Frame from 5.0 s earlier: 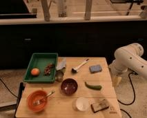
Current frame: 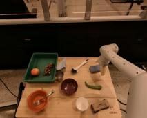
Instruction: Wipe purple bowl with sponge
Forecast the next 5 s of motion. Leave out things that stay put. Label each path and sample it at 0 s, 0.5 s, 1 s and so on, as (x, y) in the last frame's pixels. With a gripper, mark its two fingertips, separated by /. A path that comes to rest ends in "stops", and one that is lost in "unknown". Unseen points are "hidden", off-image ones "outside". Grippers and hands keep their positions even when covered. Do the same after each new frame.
blue sponge: (96, 69) (94, 70) (93, 70) (92, 71) (91, 72) (90, 73) (89, 73) (87, 74) (86, 75) (85, 75) (84, 76)
robot's right gripper: (102, 75)/(97, 64) (101, 76)/(96, 65) (101, 76)/(95, 66) (100, 76)/(96, 68) (99, 73)/(98, 72) (100, 71)/(99, 70) (99, 72)/(98, 71) (97, 73)/(96, 72) (95, 73)/(95, 72) (92, 74)/(91, 73) (86, 75)/(85, 74)

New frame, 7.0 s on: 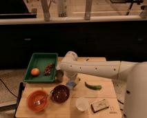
blue sponge: (71, 84) (70, 85) (69, 86) (68, 88) (62, 87) (58, 91) (60, 95) (64, 94) (63, 91) (58, 93) (58, 96)
robot's right gripper: (73, 82)/(71, 81) (72, 81)/(71, 80) (71, 83)/(70, 82) (69, 85)/(68, 84) (63, 85)/(62, 84) (58, 88)/(57, 88) (60, 92)/(59, 92) (65, 90)/(64, 90) (63, 86)/(62, 85) (58, 88)/(56, 87) (57, 94)/(56, 94)

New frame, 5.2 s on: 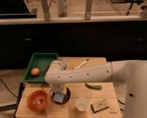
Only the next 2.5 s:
blue sponge: (59, 98) (61, 94) (62, 91) (57, 92) (60, 96) (64, 95)
robot's right gripper: (59, 94)/(57, 94) (65, 90)/(64, 90) (62, 87)/(61, 87) (57, 89)/(55, 89) (59, 93)/(57, 93) (64, 92)/(63, 92)

